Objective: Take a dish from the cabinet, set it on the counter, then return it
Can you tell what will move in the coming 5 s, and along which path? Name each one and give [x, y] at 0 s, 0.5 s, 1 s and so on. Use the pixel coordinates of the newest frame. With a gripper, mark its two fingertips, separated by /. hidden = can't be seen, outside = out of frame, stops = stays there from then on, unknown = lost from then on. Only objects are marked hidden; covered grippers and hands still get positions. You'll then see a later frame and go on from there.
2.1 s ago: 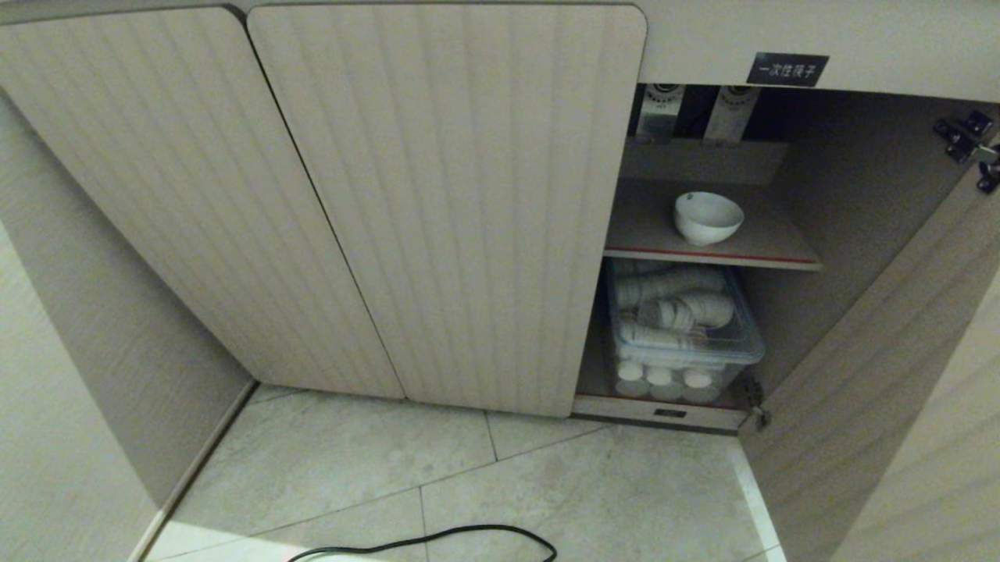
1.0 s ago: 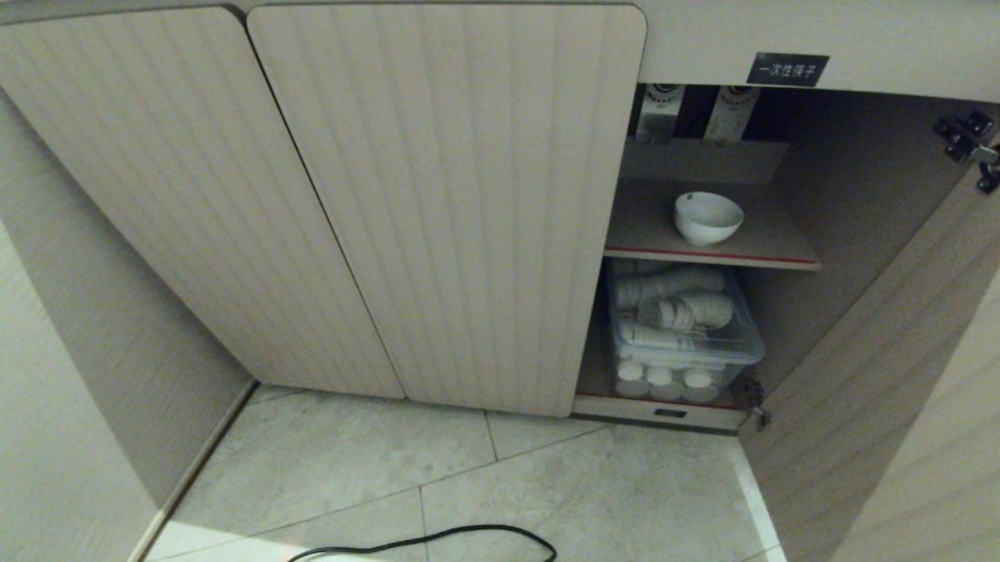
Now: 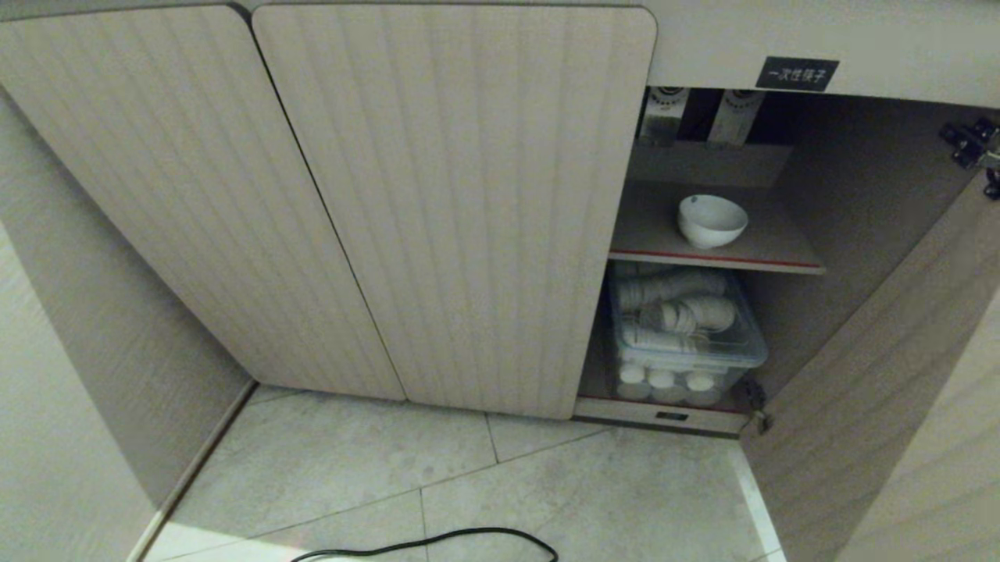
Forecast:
beige ribbed cabinet door: [906, 418] [894, 393] [893, 390] [887, 372] [881, 348] stops

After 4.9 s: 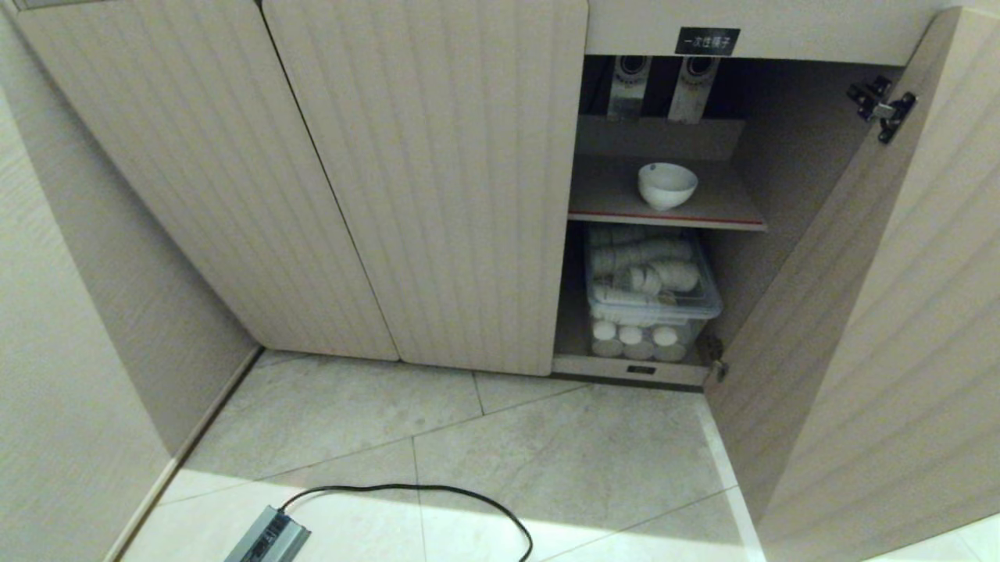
beige ribbed cabinet door: [880, 343] [880, 343] [880, 343] [880, 343] [880, 343] [878, 341] [872, 329] [863, 313] [862, 310] [859, 302] [853, 283]
robot's right gripper: outside outside outside outside outside outside outside outside [950, 402]/[953, 403] [907, 388]/[911, 389] [880, 348]/[883, 349]

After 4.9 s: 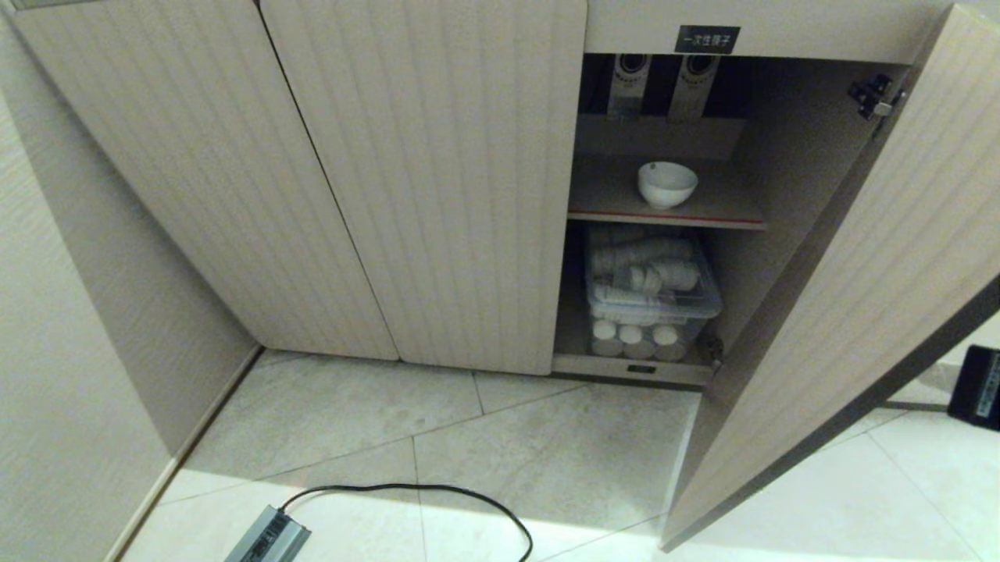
beige ribbed cabinet door: [853, 284] [850, 278] [844, 269] [807, 257] [755, 220] [733, 192] [730, 187] [727, 181] stops
robot's right gripper: [883, 351]/[887, 352] [857, 329]/[860, 330] [829, 327]/[832, 328] [781, 289]/[783, 290] [701, 255]/[703, 255] [694, 204]/[697, 205] [828, 177]/[832, 178] outside outside [971, 554]/[974, 552] outside

